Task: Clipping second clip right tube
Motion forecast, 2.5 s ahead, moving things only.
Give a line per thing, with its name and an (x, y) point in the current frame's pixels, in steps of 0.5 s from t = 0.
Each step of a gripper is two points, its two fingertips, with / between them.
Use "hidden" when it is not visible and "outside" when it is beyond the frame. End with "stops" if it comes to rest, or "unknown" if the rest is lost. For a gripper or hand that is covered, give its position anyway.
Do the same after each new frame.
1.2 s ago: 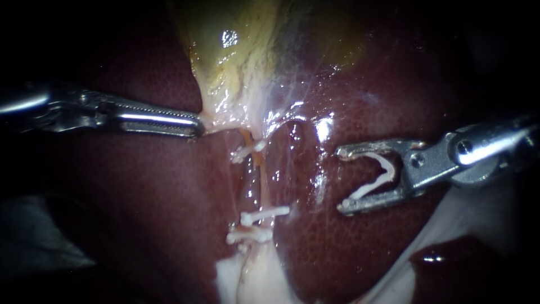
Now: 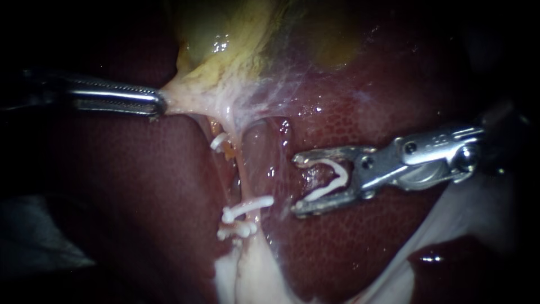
white surgical clip: (326, 181) (292, 188) (258, 196) (248, 202) (240, 207) (241, 209)
right gripper: (295, 160)/(294, 210) (262, 171)/(257, 216) (228, 182)/(221, 223) (216, 191)/(214, 228) (208, 198)/(209, 234) (207, 207)/(208, 232)

